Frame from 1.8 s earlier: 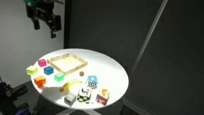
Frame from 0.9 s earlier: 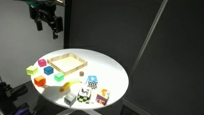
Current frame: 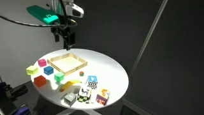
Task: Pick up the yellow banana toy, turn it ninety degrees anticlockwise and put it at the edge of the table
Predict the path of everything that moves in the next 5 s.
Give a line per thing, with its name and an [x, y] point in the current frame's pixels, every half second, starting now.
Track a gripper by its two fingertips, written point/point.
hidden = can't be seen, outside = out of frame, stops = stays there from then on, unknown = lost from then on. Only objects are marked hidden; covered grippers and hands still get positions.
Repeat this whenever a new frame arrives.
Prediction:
gripper: [68, 50]/[57, 42] [75, 58]/[65, 51] [77, 62]/[68, 56] [77, 63]/[68, 57] [75, 69]/[66, 63] [76, 75]/[67, 69] [75, 80]/[67, 74] [75, 84]/[66, 78] [74, 84]/[65, 78] [73, 84]/[65, 78] [74, 82]/[65, 77]

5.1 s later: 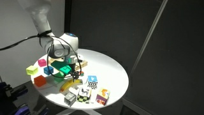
yellow banana toy: [69, 84] [69, 84] [69, 84] [69, 84] [70, 84] [70, 85] [71, 85] [72, 83] [73, 81] [72, 78] [71, 75]
gripper: [74, 81]/[65, 76] [74, 81]/[66, 76] [76, 83]/[68, 78] [75, 84]/[68, 79] [76, 86]/[69, 80] [76, 87]/[69, 81] [74, 86]/[71, 83] [75, 85]/[72, 82] [75, 81]/[72, 79] [75, 78]/[71, 75] [74, 76]/[71, 74]

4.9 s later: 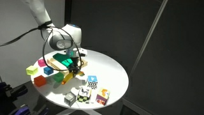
yellow banana toy: [72, 76] [70, 75] [69, 74] [67, 74] [66, 74] [66, 73] [64, 72] [61, 74] [57, 77] [54, 81] [52, 83]
gripper: [74, 77]/[71, 74] [74, 75]/[70, 73] [72, 74]/[67, 73] [69, 74]/[64, 73] [69, 74]/[63, 74] [69, 73]/[63, 73] [66, 71]/[60, 72] [62, 72]/[57, 74] [58, 76]/[52, 78] [54, 80]/[48, 82] [51, 81]/[45, 84]

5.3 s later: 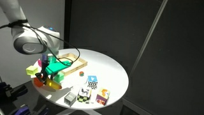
yellow banana toy: [51, 83] [51, 84] [51, 85] [50, 90] [48, 94] stops
gripper: [51, 82]/[45, 84] [51, 82]/[45, 85] [51, 83]/[45, 86] [54, 81]/[43, 86] [56, 80]/[42, 86] [57, 77]/[43, 80] [60, 72]/[45, 72] [61, 66]/[47, 63] [60, 61]/[46, 57] [54, 57]/[39, 53] [53, 55]/[38, 51]

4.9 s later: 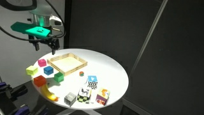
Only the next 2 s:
gripper: [53, 54]/[38, 51] [53, 55]/[38, 51] [51, 54]/[37, 50] [47, 52]/[34, 46] [43, 50]/[32, 44]

